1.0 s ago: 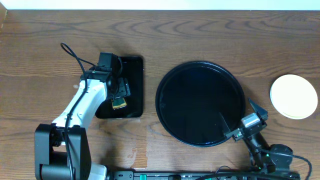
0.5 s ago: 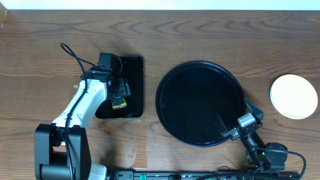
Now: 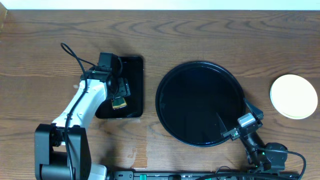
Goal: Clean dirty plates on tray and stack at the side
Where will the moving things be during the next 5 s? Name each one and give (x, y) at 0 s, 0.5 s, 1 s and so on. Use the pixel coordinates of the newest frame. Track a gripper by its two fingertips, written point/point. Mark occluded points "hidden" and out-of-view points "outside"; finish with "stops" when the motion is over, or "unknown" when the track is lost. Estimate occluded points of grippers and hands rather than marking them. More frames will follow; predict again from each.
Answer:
robot's left gripper: (106, 95)/(125, 91) (101, 77)/(122, 73) (80, 93)/(103, 89) (84, 105)/(105, 101) stops

